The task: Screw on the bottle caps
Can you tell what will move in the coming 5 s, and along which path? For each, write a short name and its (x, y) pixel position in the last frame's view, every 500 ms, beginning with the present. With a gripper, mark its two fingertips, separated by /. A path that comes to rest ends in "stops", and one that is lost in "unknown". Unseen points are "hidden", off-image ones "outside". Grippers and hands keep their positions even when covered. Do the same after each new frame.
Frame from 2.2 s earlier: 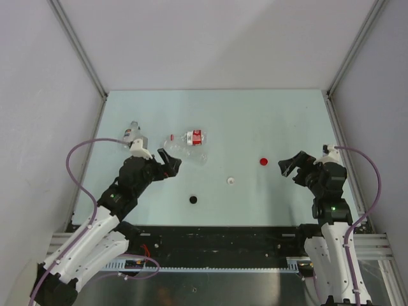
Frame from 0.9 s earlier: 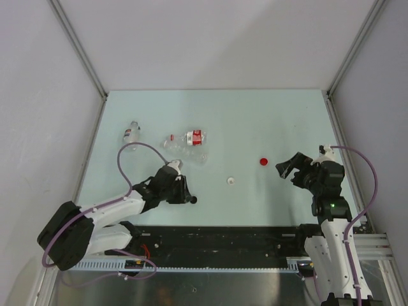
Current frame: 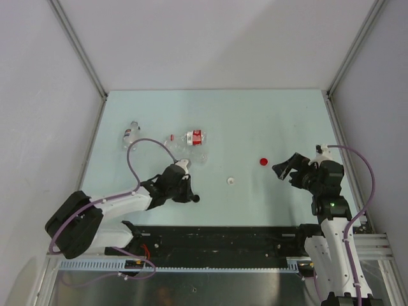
black bottle cap: (196, 198) (208, 169) (210, 173) (212, 177) (213, 178) (215, 178) (229, 174) (250, 169) (255, 170) stops
small clear bottle with blue-white label: (131, 136) (131, 136) (131, 136) (131, 136) (131, 136) (131, 136) hidden hidden (131, 136) (131, 136) (137, 128)
robot's left gripper: (194, 197)/(194, 197) (206, 166)/(206, 166) (209, 169)/(209, 169) (211, 173)/(211, 173) (212, 174)/(212, 174) (212, 173)/(212, 174) (195, 157)/(208, 172) (128, 131)/(149, 123) (121, 134)/(140, 129) (122, 137)/(139, 135) (133, 138)/(142, 137)
robot's right gripper: (274, 166)/(290, 173) (244, 172)/(248, 173) (224, 178)/(222, 179) (216, 175)/(214, 176) (213, 175)/(211, 176) (212, 176)/(211, 177) (232, 166)/(233, 166) (250, 166)/(253, 167) (254, 168)/(258, 169) stops

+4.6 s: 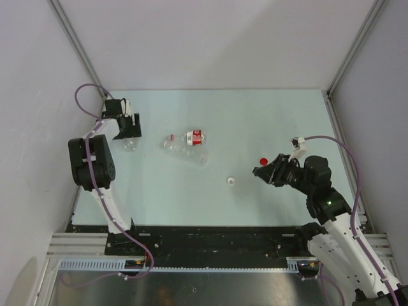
black bottle cap: (256, 171) (257, 172) (255, 174) (249, 182) (242, 193) (238, 199) (235, 204) (234, 204) (232, 201) (231, 196) (231, 187)
small clear bottle with blue-white label: (131, 136) (139, 125) (171, 138) (206, 174) (219, 209) (219, 212) (219, 214) (218, 215) (216, 214) (219, 210) (221, 204)
robot's left gripper: (124, 138)/(140, 136) (134, 137)/(143, 136) (171, 110)/(181, 115) (213, 186)/(214, 198) (219, 207)/(217, 219) (220, 207)/(218, 219) (222, 212)/(219, 222) (221, 214)/(218, 224) (219, 211)/(217, 221) (223, 212)/(219, 222) (223, 200)/(223, 209)
robot's right gripper: (255, 170)/(259, 170) (256, 171)/(260, 171) (253, 173)/(256, 173) (249, 178)/(252, 174) (241, 195)/(243, 190) (238, 200)/(240, 194) (237, 203)/(238, 197) (236, 205)/(237, 199) (233, 200)/(234, 192) (231, 198)/(233, 191) (228, 183)/(232, 178)

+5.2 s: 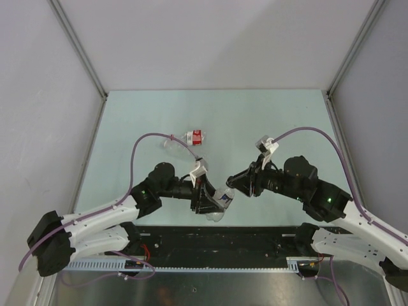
black bottle cap: (231, 182) (232, 173) (233, 169) (232, 170) (232, 171) (231, 171) (224, 163) (219, 188) (222, 198) stops
small clear bottle with blue-white label: (221, 201) (222, 191) (222, 187) (222, 188) (222, 188) (221, 188) (218, 177) (212, 195) (212, 202) stops
robot's left gripper: (224, 199)/(224, 209) (222, 187)/(226, 197) (222, 183)/(227, 192) (221, 187)/(225, 197) (222, 189)/(225, 200) (225, 183)/(228, 194) (220, 173)/(225, 184) (216, 189)/(218, 203) (217, 198)/(217, 212) stops
robot's right gripper: (228, 182)/(233, 178) (230, 172)/(236, 171) (232, 167)/(238, 167) (229, 174)/(235, 173) (222, 184)/(231, 180) (219, 189)/(237, 179) (232, 201)/(244, 180) (237, 207)/(243, 176) (226, 211)/(226, 186) (224, 208)/(224, 190) (223, 204)/(223, 194)

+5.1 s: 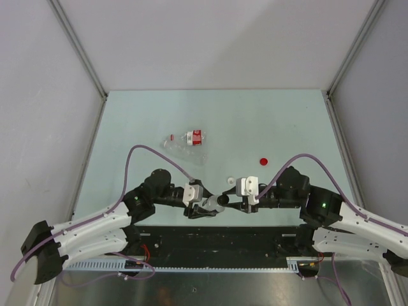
black bottle cap: (223, 200) (223, 189) (222, 178) (221, 167) (220, 185) (220, 197) (220, 200) (218, 197) (214, 183) (213, 165) (217, 163)
small clear bottle with blue-white label: (212, 204) (212, 197) (211, 189) (211, 181) (211, 194) (210, 202) (209, 205) (208, 201) (204, 191) (204, 176) (207, 175)
robot's left gripper: (217, 200)/(216, 214) (212, 176)/(216, 189) (209, 168)/(216, 179) (213, 174)/(219, 185) (215, 188)/(217, 202) (217, 199)/(216, 213) (216, 201)/(215, 215) (215, 203)/(214, 216) (208, 183)/(211, 196) (200, 172)/(207, 182) (209, 169)/(216, 180)
robot's right gripper: (222, 204)/(222, 194) (218, 174)/(224, 169) (220, 160)/(226, 160) (211, 169)/(231, 162) (226, 200)/(234, 173) (223, 215)/(221, 190) (220, 212)/(218, 193) (218, 206)/(218, 197) (210, 181)/(214, 175) (212, 160)/(218, 161) (208, 154)/(226, 151)

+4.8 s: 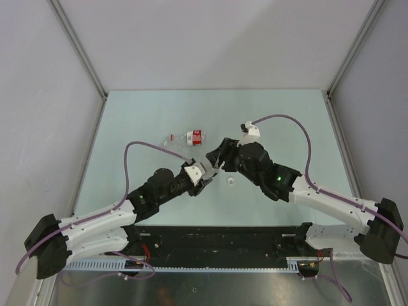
black bottle cap: (215, 159) (221, 173) (222, 189) (223, 197) (223, 197) (219, 180) (219, 168) (222, 172) (224, 187) (225, 194) (225, 196)
small clear bottle with blue-white label: (205, 172) (210, 182) (210, 195) (210, 201) (210, 201) (207, 188) (208, 177) (210, 181) (212, 193) (213, 199) (212, 200)
robot's left gripper: (205, 168)/(212, 179) (212, 176)/(217, 188) (215, 192)/(215, 206) (215, 198)/(214, 212) (216, 198)/(214, 212) (209, 184)/(212, 197) (205, 174)/(211, 184) (209, 176)/(215, 188) (213, 190)/(216, 203) (215, 197)/(216, 210) (214, 197)/(215, 211)
robot's right gripper: (208, 154)/(221, 155) (220, 164)/(236, 147) (229, 207)/(229, 179) (225, 206)/(224, 189) (223, 199)/(223, 194) (218, 181)/(222, 177) (218, 164)/(223, 166) (215, 167)/(232, 157) (230, 206)/(235, 176) (226, 210)/(227, 185) (225, 200)/(225, 191)

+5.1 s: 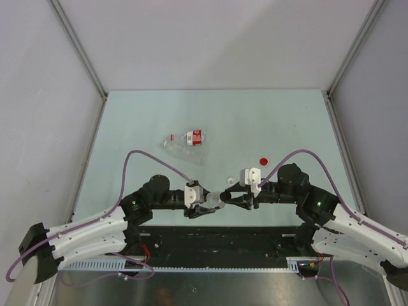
black bottle cap: (225, 196) (224, 181) (223, 166) (223, 175) (223, 191) (226, 200) (224, 197) (220, 172) (222, 157) (214, 164) (221, 184)
small clear bottle with blue-white label: (212, 200) (212, 187) (212, 173) (211, 181) (209, 195) (212, 203) (210, 201) (207, 180) (209, 167) (204, 176) (207, 189)
robot's left gripper: (214, 197)/(215, 211) (210, 181)/(214, 193) (207, 169)/(214, 179) (207, 167)/(214, 178) (214, 192)/(216, 206) (215, 200)/(215, 214) (215, 200)/(215, 213) (206, 174)/(212, 186) (206, 161)/(214, 171) (204, 170)/(211, 181) (209, 189)/(211, 203)
robot's right gripper: (225, 200)/(225, 191) (221, 180)/(225, 175) (221, 160)/(226, 162) (223, 163)/(239, 155) (231, 213)/(231, 183) (225, 212)/(223, 189) (224, 203)/(223, 195) (217, 169)/(222, 167) (223, 150)/(228, 153) (206, 158)/(225, 152) (230, 209)/(232, 178)

